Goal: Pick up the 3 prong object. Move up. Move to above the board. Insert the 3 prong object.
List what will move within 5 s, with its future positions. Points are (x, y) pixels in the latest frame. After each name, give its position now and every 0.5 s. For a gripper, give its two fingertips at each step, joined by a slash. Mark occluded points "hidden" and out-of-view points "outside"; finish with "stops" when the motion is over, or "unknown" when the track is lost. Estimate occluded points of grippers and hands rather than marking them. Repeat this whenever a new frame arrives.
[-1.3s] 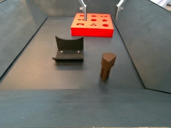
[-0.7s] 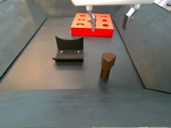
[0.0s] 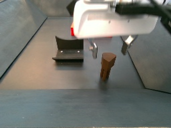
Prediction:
brown three-prong object: (108, 65) (108, 65) (108, 64) (106, 61) (106, 54) (105, 38) (104, 19) (104, 3) hidden hidden hidden
gripper: (96, 57)/(121, 54) (103, 68)/(113, 66) (104, 66)/(114, 65) (101, 65)/(111, 64) (101, 57)/(112, 56) (99, 42)/(111, 41) (98, 20)/(110, 20) outside outside outside outside

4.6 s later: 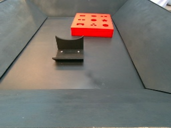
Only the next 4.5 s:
brown three-prong object: hidden hidden hidden hidden hidden (91, 4) (92, 8) (92, 13) (93, 14) (92, 15)
gripper: outside outside outside outside outside (87, 6)/(94, 6) (89, 12)/(95, 13) (89, 14)/(95, 14) (90, 13)/(97, 14) (89, 14)/(95, 14)

